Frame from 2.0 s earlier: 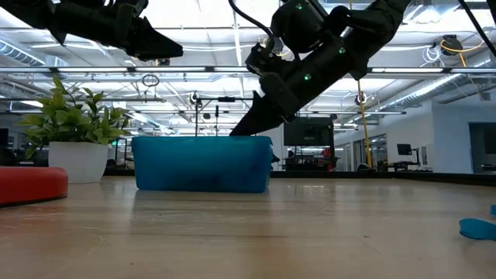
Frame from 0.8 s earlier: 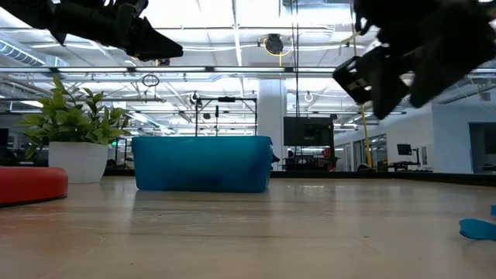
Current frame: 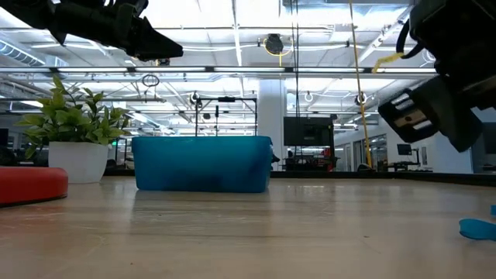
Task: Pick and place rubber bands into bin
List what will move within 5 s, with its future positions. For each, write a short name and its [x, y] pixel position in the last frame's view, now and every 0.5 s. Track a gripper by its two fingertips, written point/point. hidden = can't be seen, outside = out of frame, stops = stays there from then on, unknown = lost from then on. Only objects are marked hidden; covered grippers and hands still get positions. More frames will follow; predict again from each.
blue rubber band: [494, 210] [494, 210] [494, 210] [494, 210] [494, 210] [494, 210] [494, 210] [493, 210] [475, 195] [390, 127] [296, 75]
robot's right gripper: outside/[461, 150] outside/[452, 150] outside/[470, 194] outside/[483, 228] outside/[463, 195] outside/[468, 201] outside/[479, 210] outside/[489, 223] outside [350, 91]/[350, 91] [274, 11]/[274, 11]

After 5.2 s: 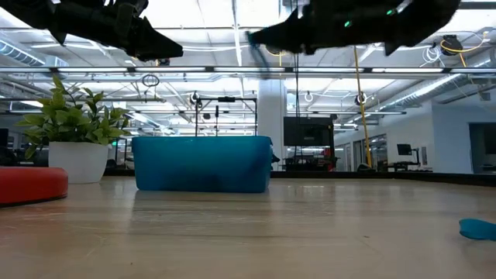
blue rubber band: [258, 54] [241, 89] [223, 123] hidden hidden hidden hidden hidden hidden hidden hidden
blue rubber band: [482, 229] [482, 229] [482, 229] [482, 229] [482, 229] [482, 230] [483, 230] [484, 231] [487, 236] [490, 240] [494, 246]
robot's right gripper: [253, 35]/[253, 35] [218, 111]/[218, 111] [218, 128]/[218, 128] [218, 125]/[220, 125] [253, 90]/[250, 94] [351, 50]/[318, 75] [480, 143]/[398, 151] outside/[406, 225] outside/[441, 245] outside/[486, 263] outside

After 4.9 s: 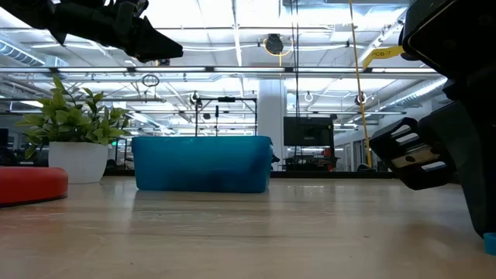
blue rubber band: [493, 244] hidden [377, 73] [258, 64] hidden hidden hidden hidden hidden hidden hidden
robot's left gripper: [182, 54]/[182, 50] [182, 54]/[182, 50] [182, 54]/[182, 50] [182, 54]/[182, 50] [182, 54]/[181, 50] [182, 54]/[181, 50] [182, 54]/[181, 51] [158, 44]/[157, 38] [139, 55]/[140, 47] [138, 74]/[140, 68] [138, 82]/[140, 76]
robot's right gripper: outside outside [343, 67]/[343, 67] [240, 43]/[240, 43] [227, 127]/[227, 127] [227, 131]/[227, 131] [240, 87]/[238, 92] [347, 47]/[336, 58] [394, 34]/[381, 46] [392, 45]/[383, 55] [389, 59]/[381, 67]

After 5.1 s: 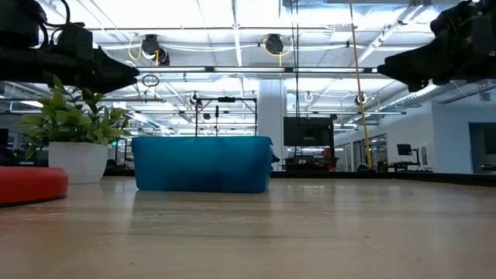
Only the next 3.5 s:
robot's left gripper: [137, 81]/[140, 75] [132, 87]/[134, 81] [132, 92]/[134, 86] stops
robot's right gripper: [387, 61]/[380, 68] [382, 69]/[377, 75] [385, 72]/[378, 79] stops

